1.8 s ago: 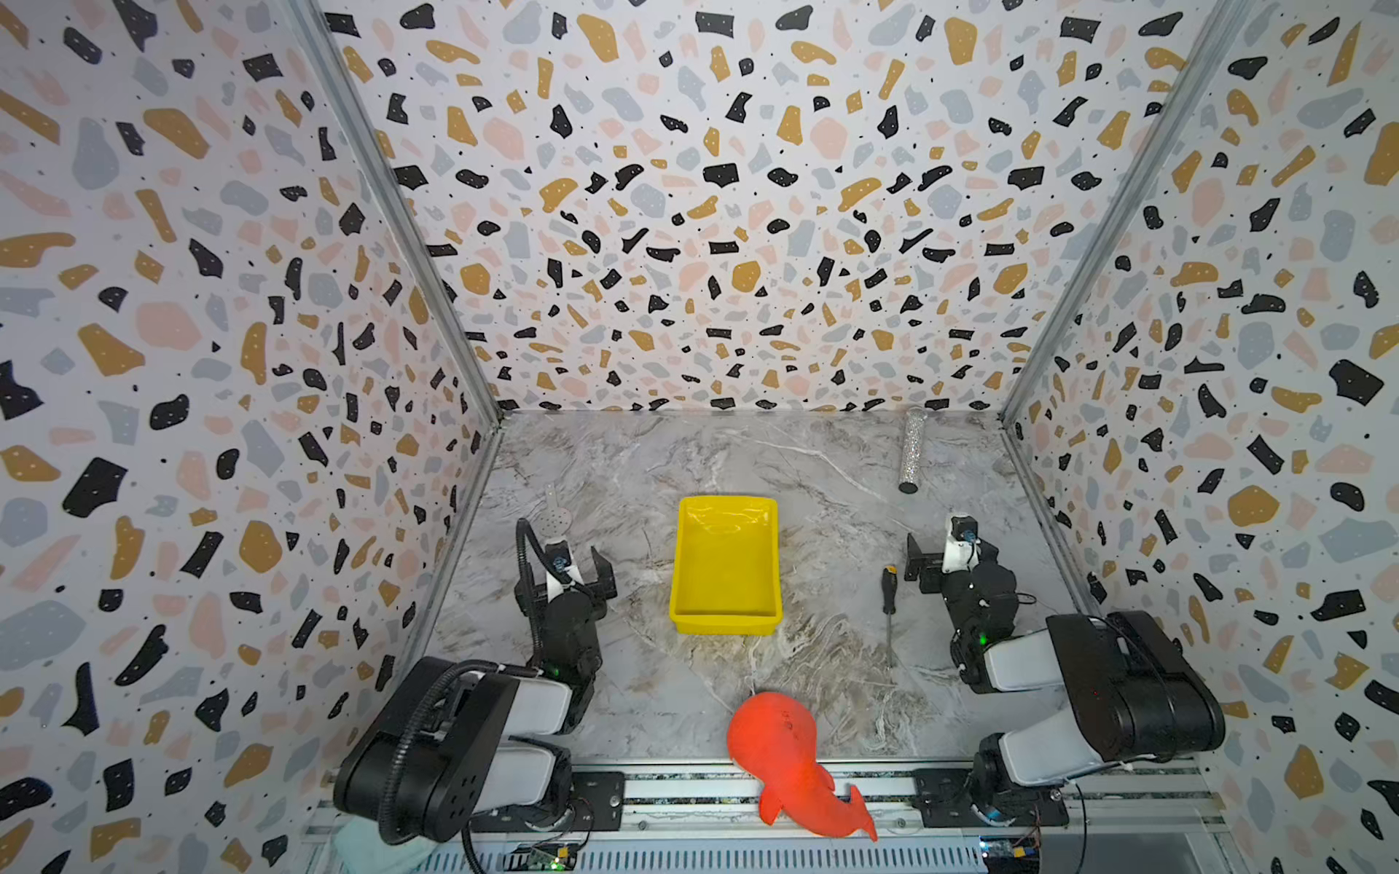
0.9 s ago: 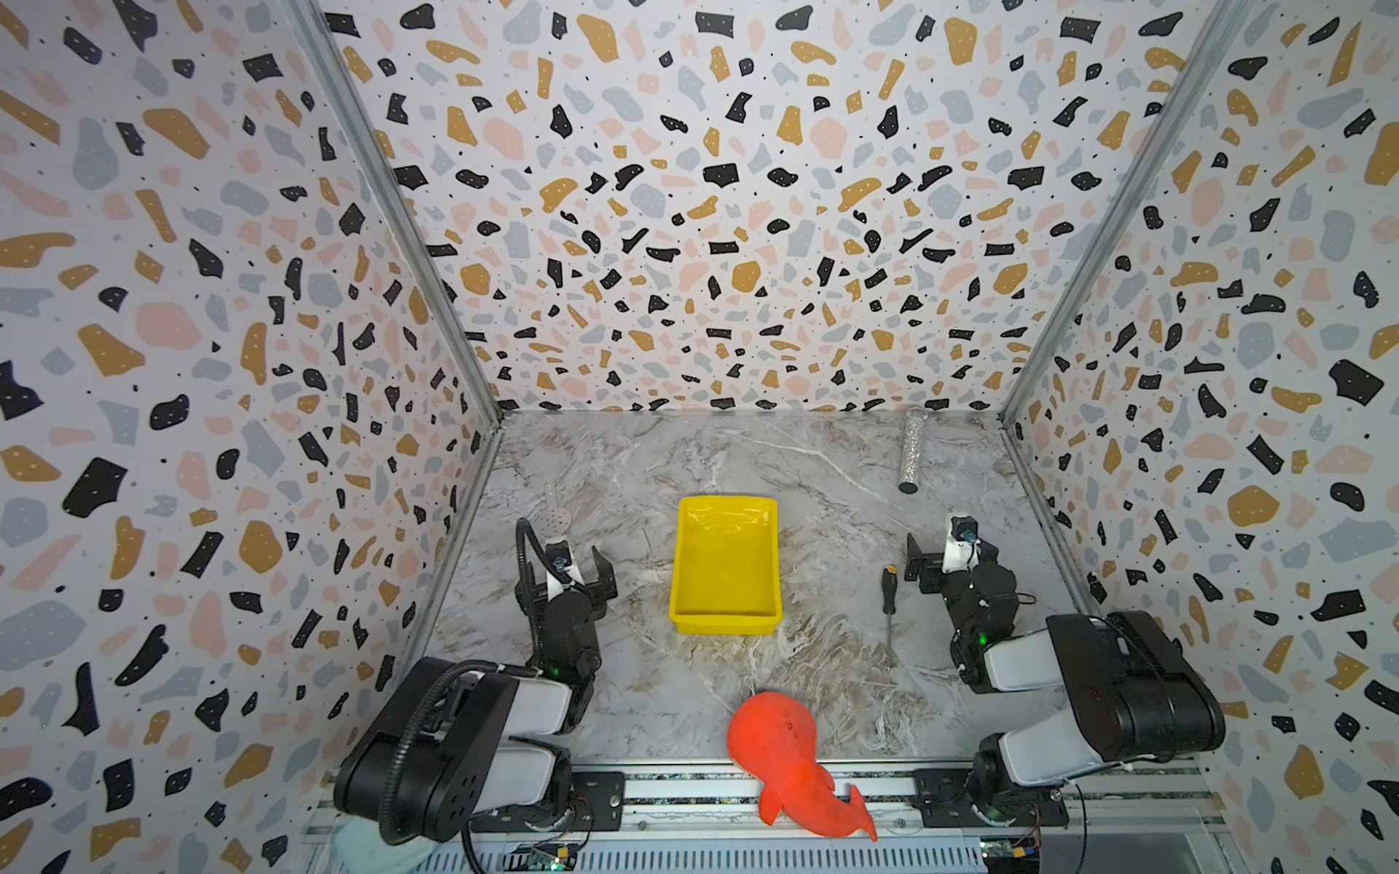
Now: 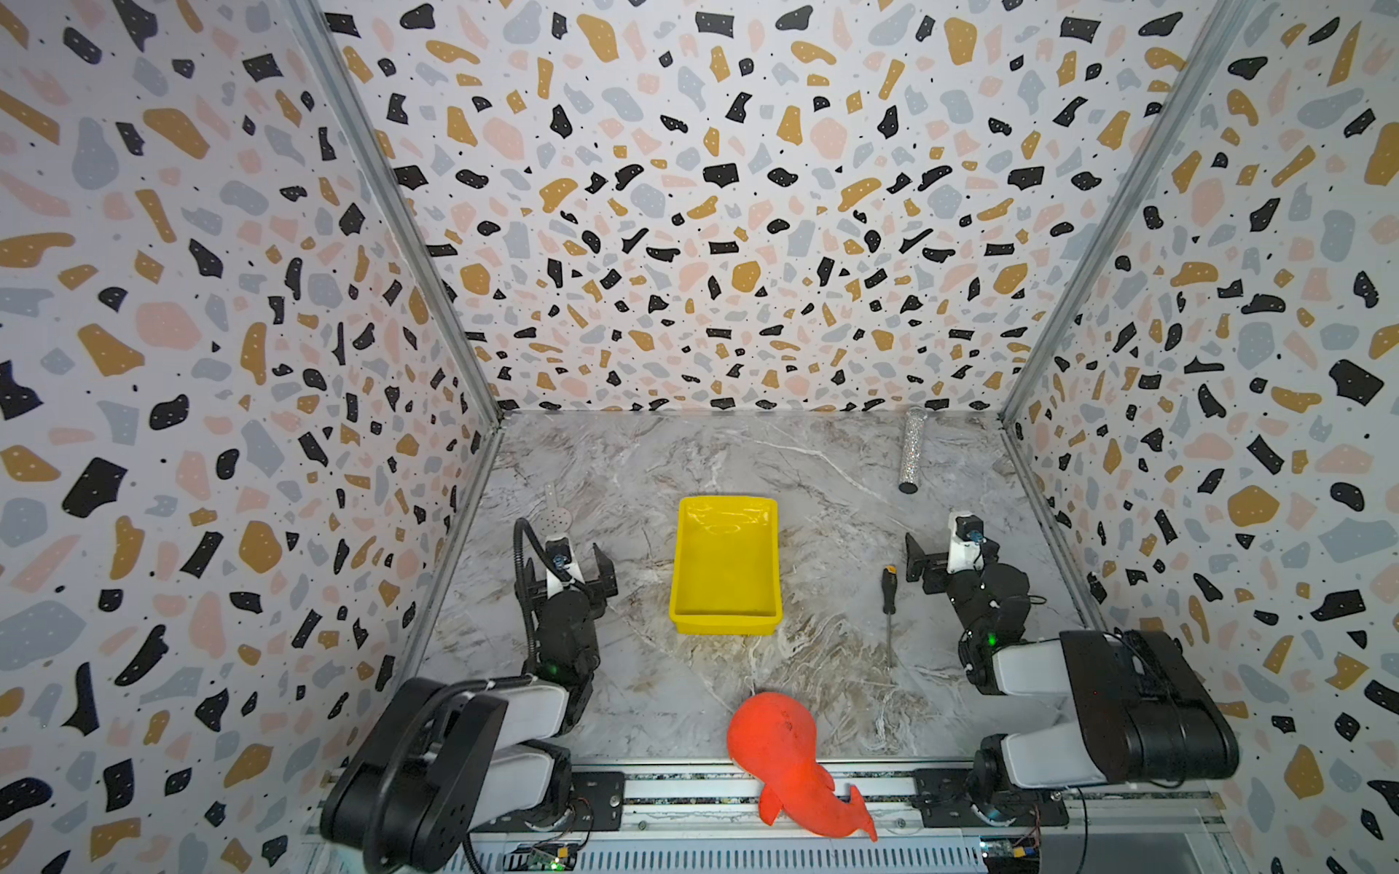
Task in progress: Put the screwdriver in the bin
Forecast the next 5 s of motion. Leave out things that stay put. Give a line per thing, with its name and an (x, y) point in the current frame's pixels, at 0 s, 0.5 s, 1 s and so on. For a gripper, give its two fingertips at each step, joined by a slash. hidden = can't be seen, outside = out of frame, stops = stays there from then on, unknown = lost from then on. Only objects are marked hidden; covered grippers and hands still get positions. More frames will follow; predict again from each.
black-handled screwdriver: (890, 607) (890, 607) (890, 607) (890, 607) (890, 607) (890, 607) (888, 607) (885, 607) (886, 610) (822, 553) (734, 546)
left gripper: (525, 559)/(595, 544) (528, 571)/(590, 546) (533, 588)/(585, 554) (552, 610)/(598, 578) stops
right gripper: (907, 533)/(979, 538) (917, 555)/(977, 568) (920, 574)/(968, 593) (895, 580)/(935, 594) (875, 576)/(911, 586) (881, 574)/(913, 583) (877, 584)/(907, 592) (870, 594)/(898, 601) (875, 600)/(896, 605) (817, 541)/(831, 544) (726, 533)/(741, 535)

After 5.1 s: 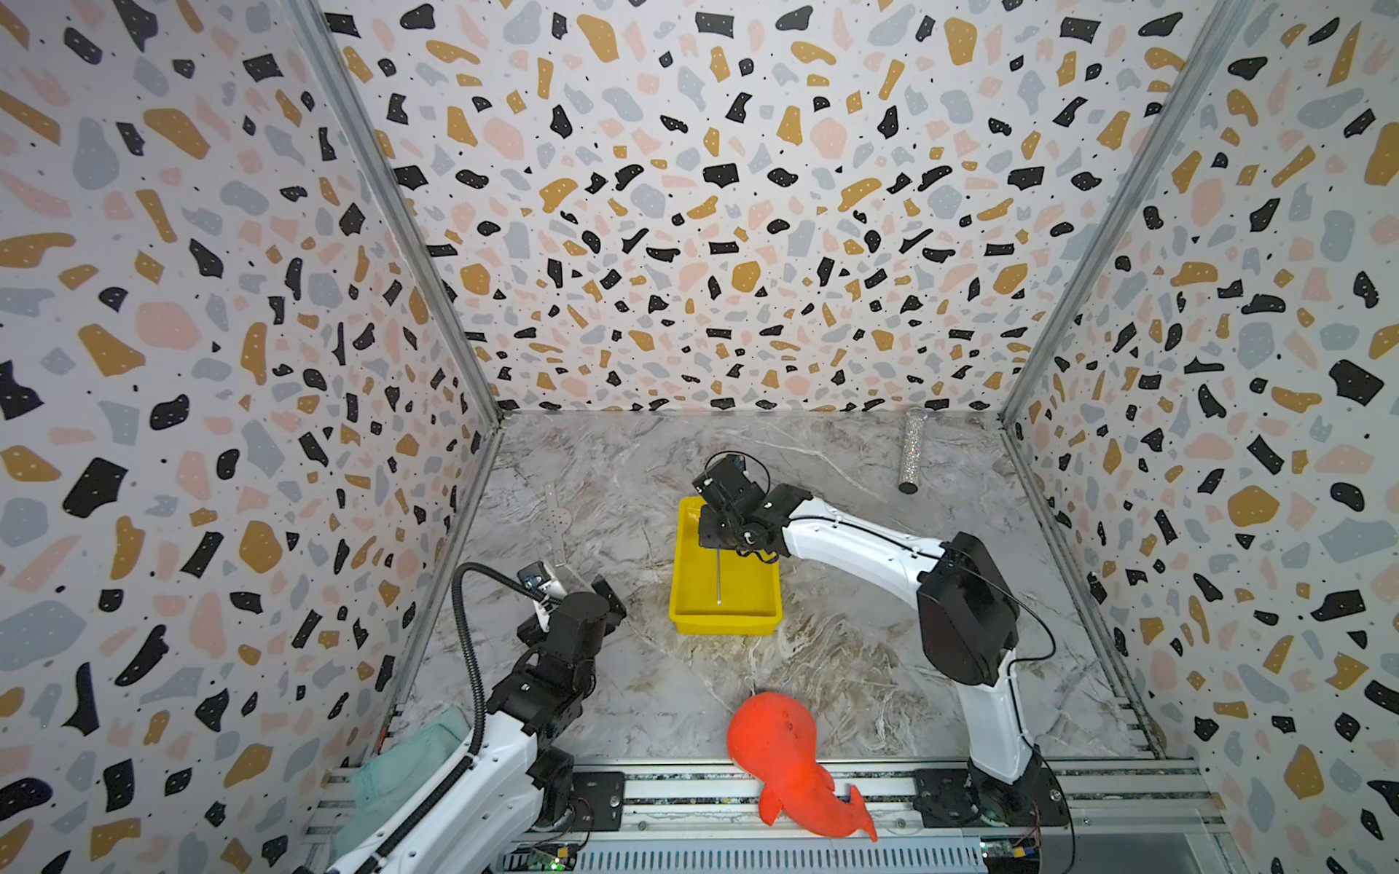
left gripper: (553, 603)/(601, 577) (553, 603)/(601, 577) (554, 603)/(601, 578) (555, 603)/(601, 579) (555, 603)/(603, 579) (555, 603)/(603, 579) (555, 603)/(603, 579) (555, 603)/(603, 579) (557, 604)/(605, 579) (557, 605)/(605, 579) (525, 572)/(586, 546)
right gripper: (708, 540)/(724, 542) (708, 541)/(724, 543) (705, 542)/(726, 545) (710, 542)/(743, 548) (798, 516)/(857, 518) (890, 535)/(962, 535) (900, 527)/(970, 527) (919, 527)/(987, 533) (929, 531)/(998, 542) (920, 529)/(990, 540) (918, 531)/(988, 540)

